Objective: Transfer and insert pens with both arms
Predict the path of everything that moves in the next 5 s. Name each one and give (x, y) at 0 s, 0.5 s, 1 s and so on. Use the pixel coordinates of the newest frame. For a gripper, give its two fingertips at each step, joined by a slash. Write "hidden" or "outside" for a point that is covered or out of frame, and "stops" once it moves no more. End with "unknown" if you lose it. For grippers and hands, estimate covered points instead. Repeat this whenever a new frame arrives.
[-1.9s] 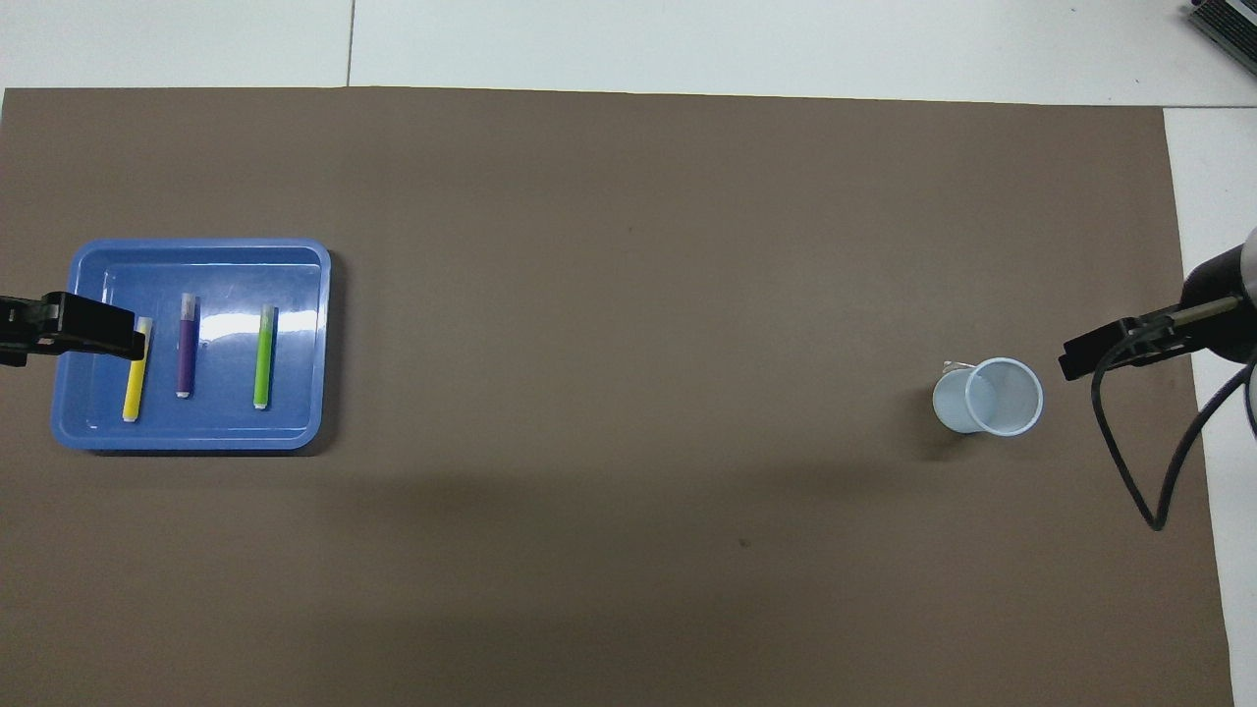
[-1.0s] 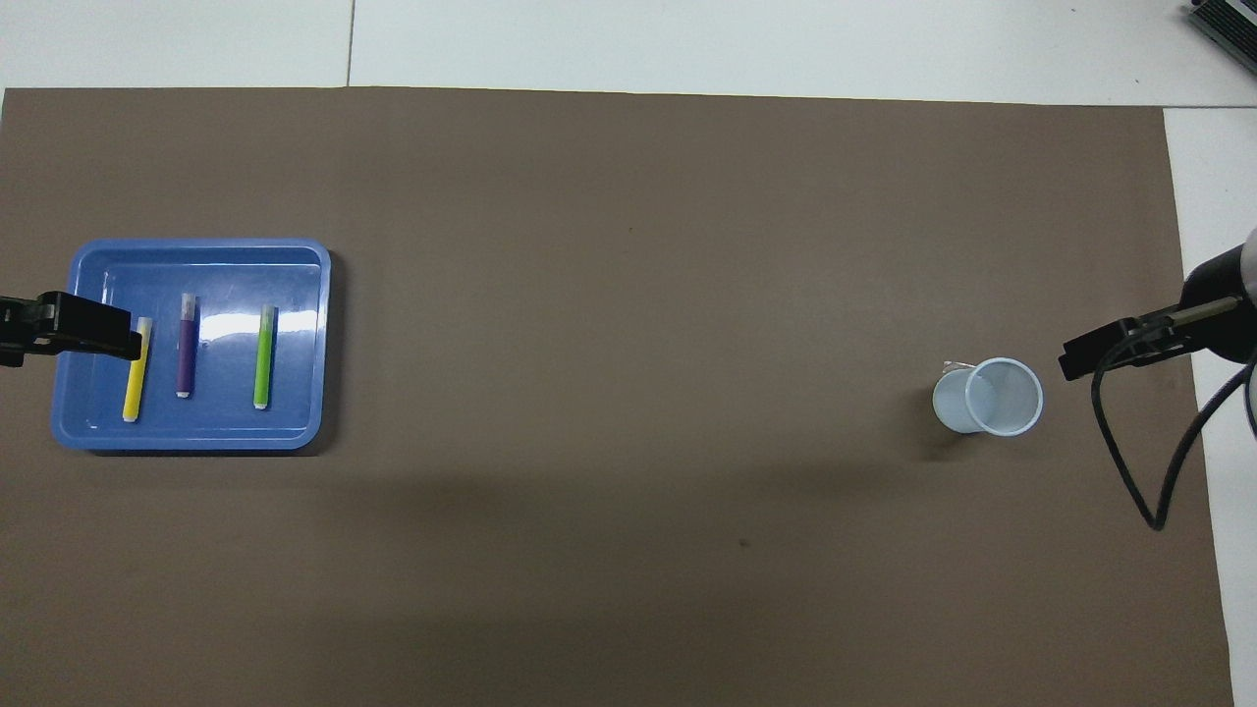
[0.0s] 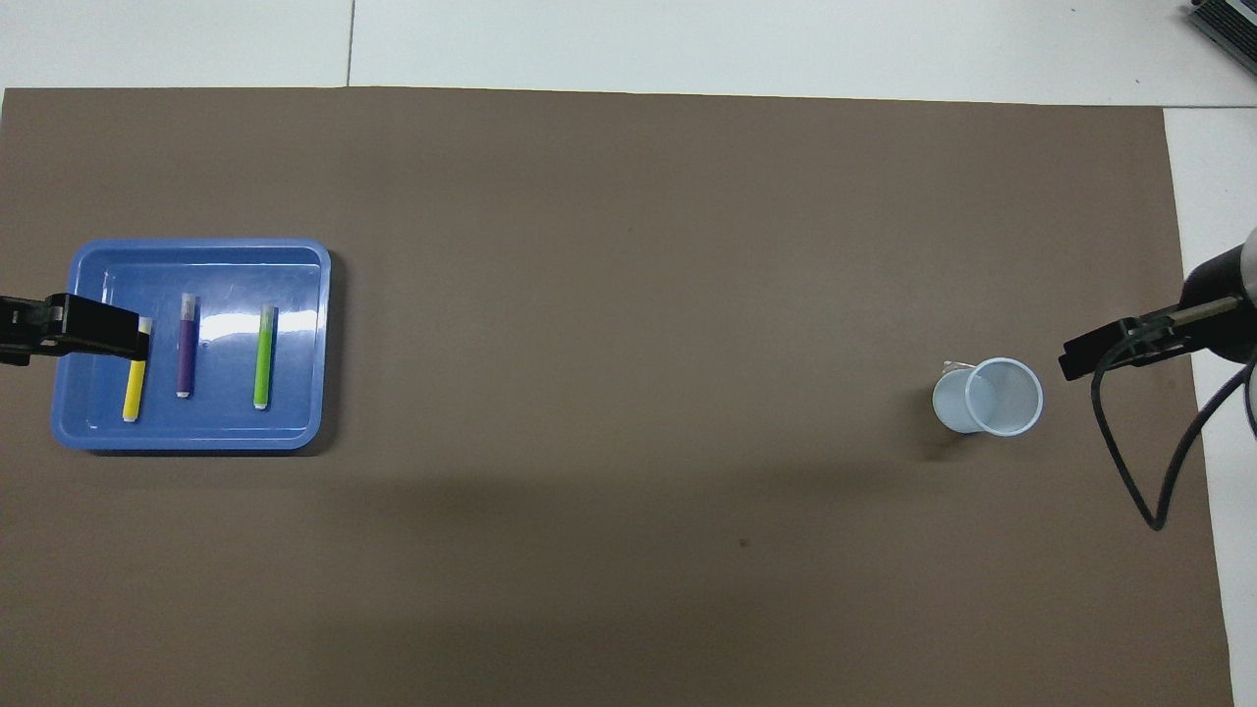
robot's left gripper: (135, 346)/(22, 352) (131, 346)/(19, 352) (116, 346)/(4, 355) (107, 348)/outside (116, 373)/(8, 385) (147, 384)/(47, 391) (176, 384)/(83, 388) (209, 362)/(123, 366) (238, 352)/(159, 355) (269, 345)/(197, 348) (286, 342)/(218, 344)

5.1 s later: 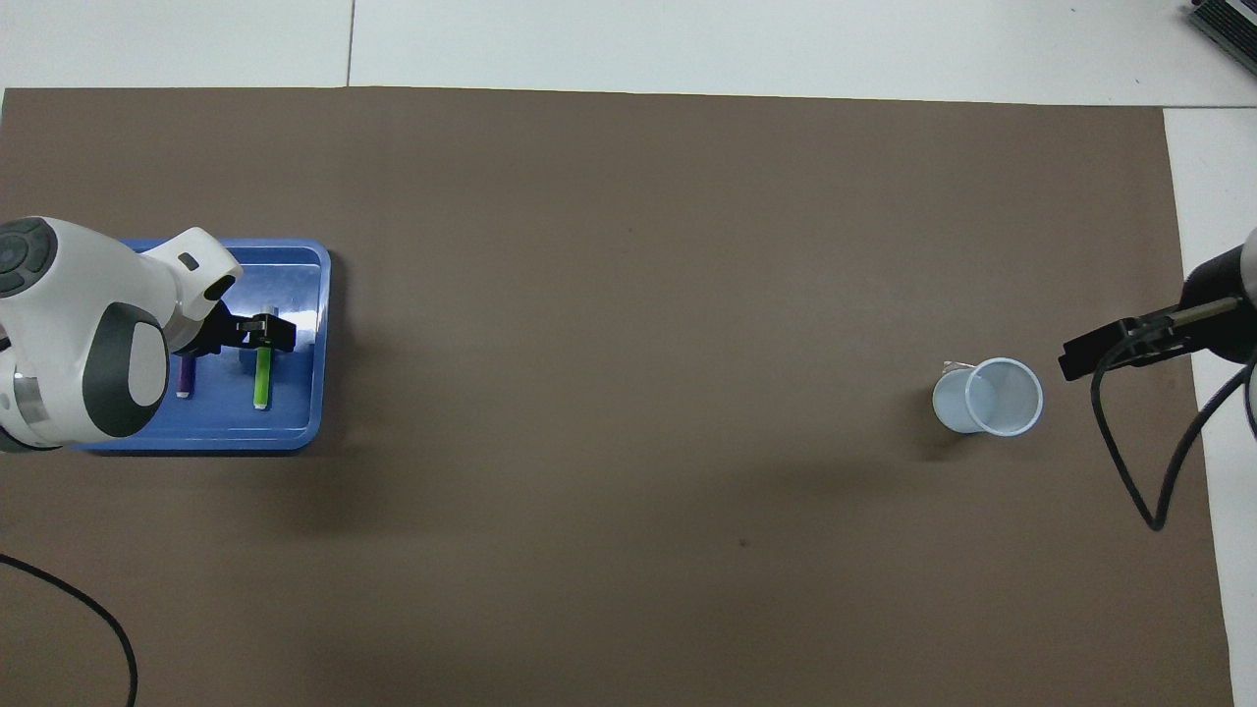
green pen: (263, 357) (263, 357) (263, 357) (263, 357) (263, 357) (265, 356) (267, 334) (291, 327) (317, 325) (352, 324) (380, 345)
robot's left gripper: (287, 342)/(219, 344) (290, 342)/(228, 344) (290, 342)/(236, 344) (272, 338)/(257, 339) (271, 338)/(259, 339) (273, 338)/(261, 339) (269, 314)/(257, 318) (288, 306)/(278, 317) (300, 306)/(294, 322) (355, 310)/(352, 329) (386, 336)/(384, 354)
robot's right gripper: (1168, 346)/(1070, 367) (1168, 346)/(1070, 367) (1168, 346)/(1070, 367) (1168, 346)/(1070, 367) (1168, 346)/(1070, 367) (1168, 346)/(1070, 367) (1172, 347)/(1073, 368) (1155, 338)/(1057, 362) (1016, 318)/(923, 332) (868, 331)/(783, 315) (729, 356)/(648, 304)

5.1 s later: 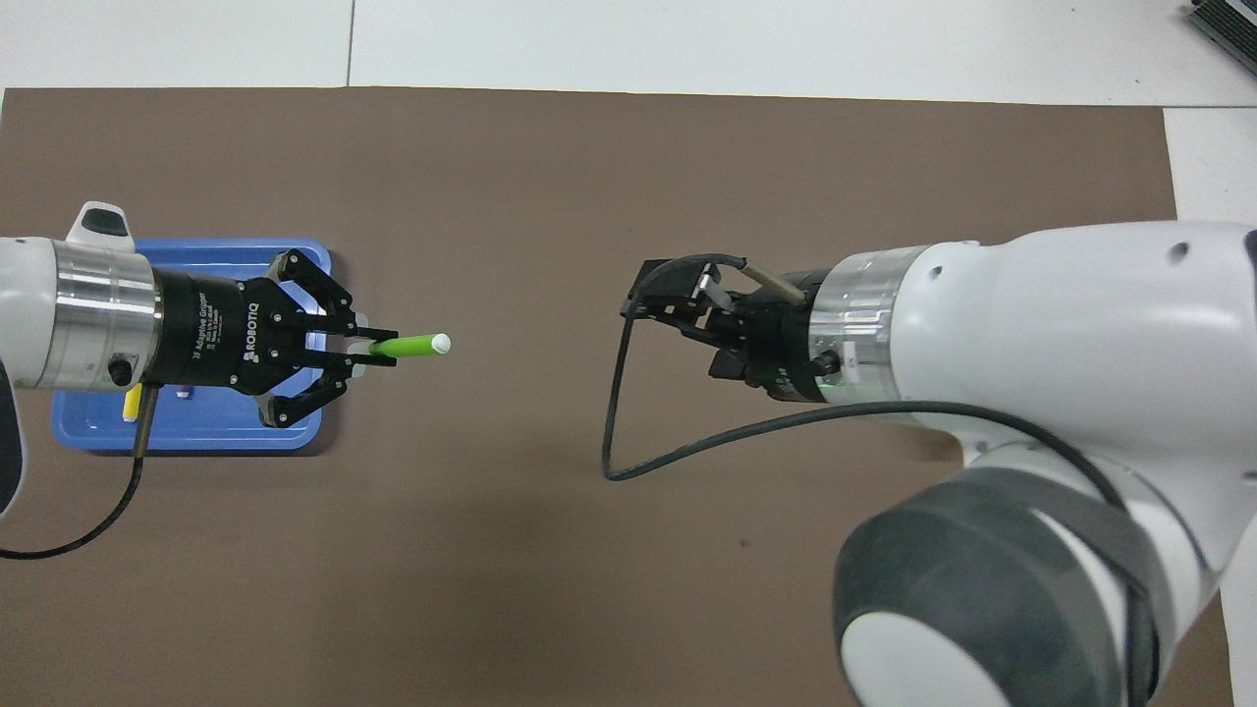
green pen: (383, 348) (420, 363) (420, 363) (422, 365) (424, 365) (427, 365) (435, 363) (491, 356) (607, 353) (784, 352) (979, 353)
robot's left gripper: (389, 338)/(388, 356) (424, 353)/(424, 371) (426, 354)/(426, 372) (429, 355)/(429, 373) (432, 357)/(432, 375) (428, 355)/(428, 373) (430, 354)/(430, 374) (454, 341)/(450, 416) (426, 371)/(401, 429) (305, 403)/(257, 427) (197, 417)/(143, 421)
robot's right gripper: (710, 361)/(629, 306) (598, 372)/(515, 313) (508, 393)/(420, 345) (489, 380)/(433, 349) (480, 356)/(443, 334) (476, 348)/(460, 338) (477, 348)/(461, 338) (504, 335)/(488, 327) (614, 324)/(597, 320) (806, 319)/(792, 320) (1007, 325)/(994, 335)

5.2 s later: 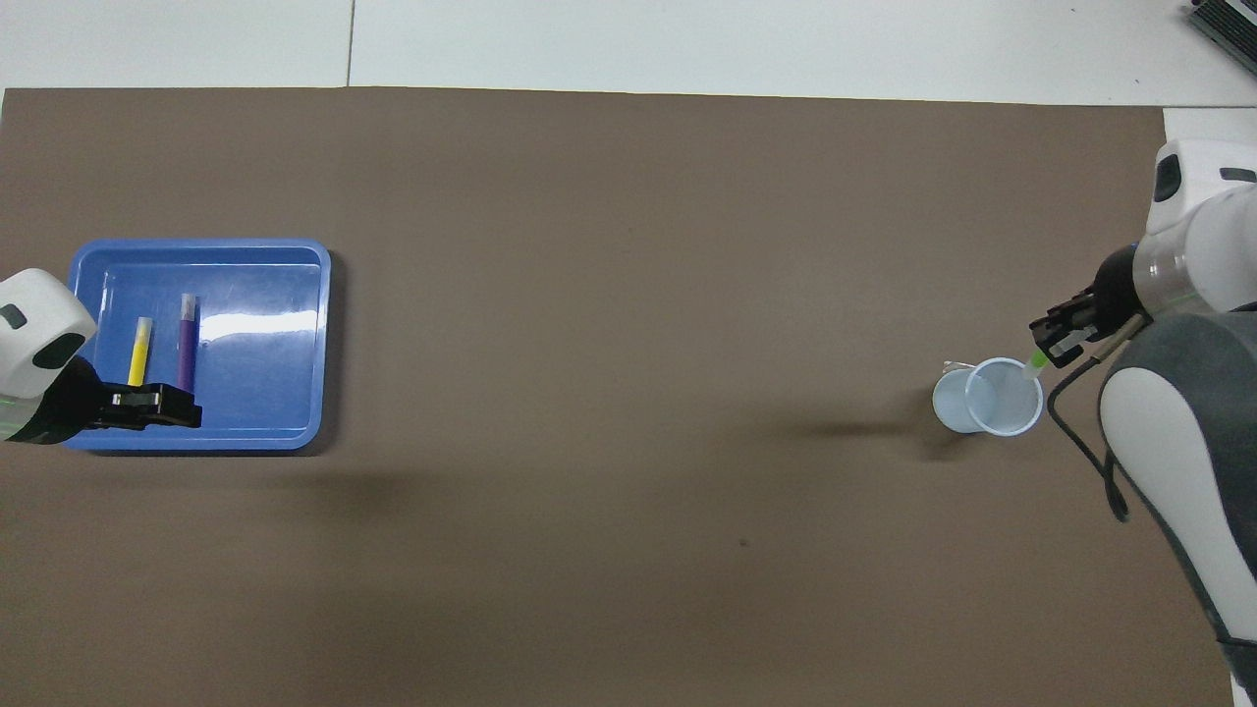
green pen: (1045, 353) (1045, 359) (1014, 373) (992, 394) (985, 406) (986, 401) (986, 401) hidden hidden (986, 401) (986, 401)
purple pen: (187, 346) (187, 346) (187, 346) (187, 346) (187, 346) (188, 345) (195, 345) (203, 340) (242, 319) (289, 310) (323, 322)
robot's left gripper: (193, 415)/(139, 418) (193, 387)/(144, 390) (194, 368)/(147, 370) (210, 356)/(165, 356) (203, 347)/(159, 347) (207, 337)/(170, 337) (199, 332)/(186, 331) (201, 338)/(188, 339) (248, 305)/(237, 313) (295, 301)/(288, 314) (354, 303)/(351, 320)
robot's right gripper: (1055, 319)/(1041, 330) (1057, 333)/(1043, 342) (1021, 340)/(1007, 347) (1029, 339)/(986, 363) (1030, 326)/(962, 360) (933, 309)/(868, 331) (850, 287)/(779, 297) (723, 305)/(649, 285) (632, 328)/(556, 295) (595, 328)/(519, 294) (493, 340)/(410, 309)

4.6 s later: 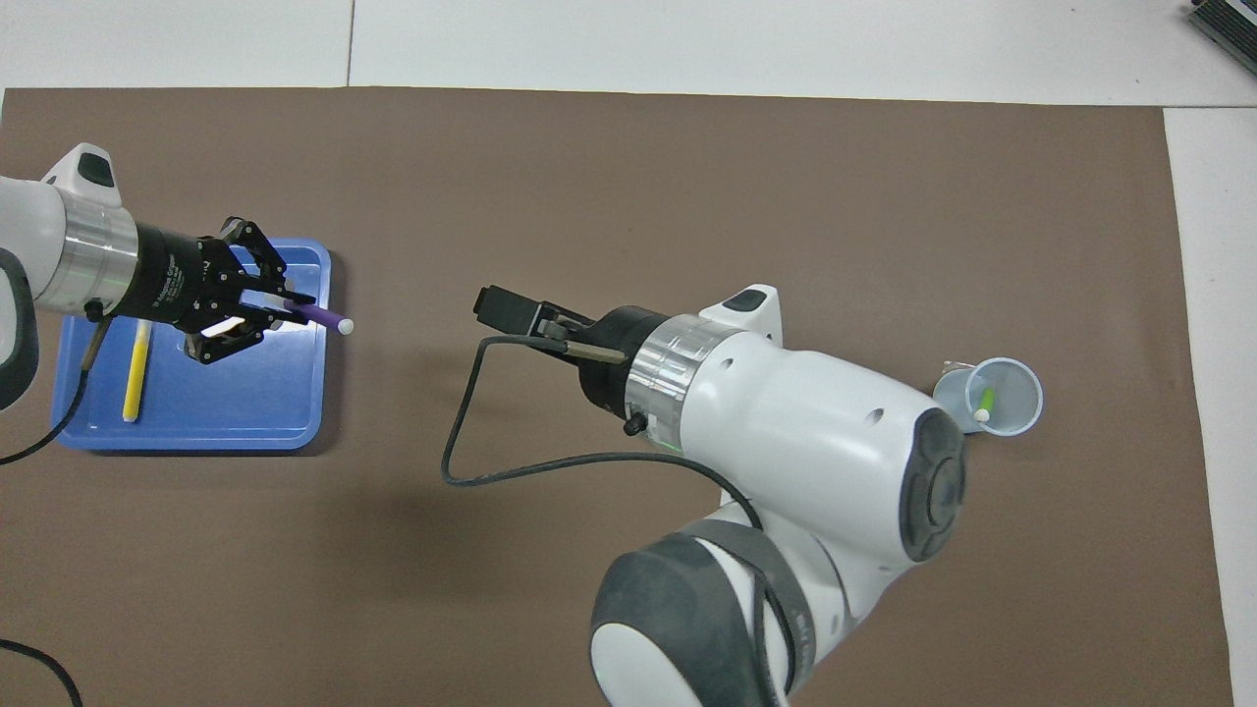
purple pen: (299, 308) (332, 327) (362, 345) (367, 352) (367, 352) (367, 352) (367, 352) (367, 352) (379, 355) (390, 358) (436, 350)
robot's left gripper: (306, 299)/(301, 314) (365, 314)/(362, 330) (376, 339)/(374, 356) (384, 343)/(382, 360) (383, 343)/(381, 360) (383, 343)/(381, 360) (383, 343)/(381, 360) (382, 343)/(381, 360) (381, 344)/(380, 361) (392, 328)/(385, 385) (385, 353)/(365, 411)
robot's right gripper: (562, 333)/(483, 302) (480, 339)/(397, 308) (438, 322)/(367, 297) (423, 331)/(368, 313) (417, 338)/(372, 324) (412, 337)/(376, 325) (410, 339)/(374, 327) (406, 339)/(377, 329) (399, 340)/(382, 334) (399, 343)/(382, 337) (436, 336)/(419, 332)

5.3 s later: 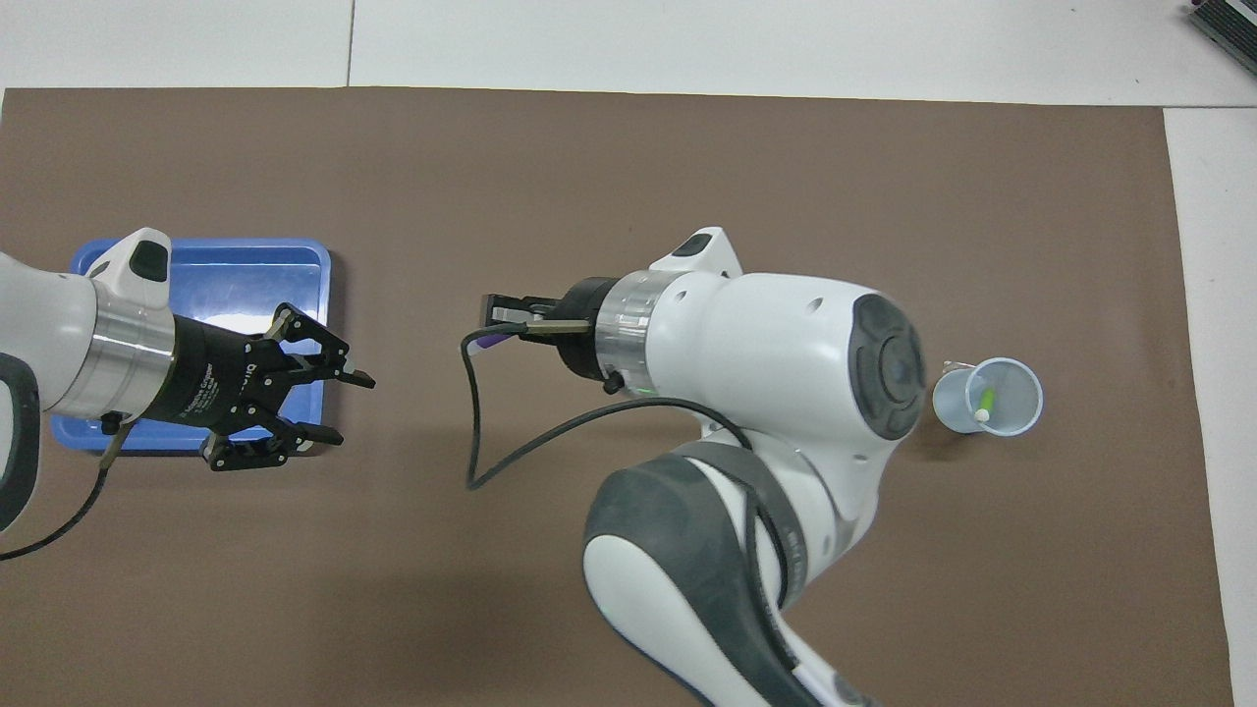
purple pen: (503, 336) (799, 320) (939, 340) (1029, 364) (1002, 391) (991, 407) (990, 409) (990, 409) hidden hidden hidden
yellow pen: hidden hidden (138, 369) (138, 369) (138, 369) (138, 369) (138, 369) (138, 369) (142, 374) (186, 356) (216, 352)
robot's left gripper: (362, 382)/(332, 434) (271, 415)/(221, 435) (161, 415)/(109, 414) (136, 403)/(87, 397) (140, 378)/(101, 374) (157, 364)/(112, 358) (154, 352)/(111, 347) (145, 346)/(133, 344) (147, 349)/(135, 348) (186, 331)/(174, 335) (239, 326)/(230, 337)
robot's right gripper: (524, 314)/(507, 312) (813, 294)/(799, 300) (975, 294)/(963, 306) (1029, 338)/(1018, 350) (1005, 372)/(994, 382) (1039, 345)/(985, 390) (1006, 305)/(938, 345) (917, 295)/(842, 312) (751, 334)/(665, 327) (718, 337)/(638, 310) (673, 347)/(594, 316)

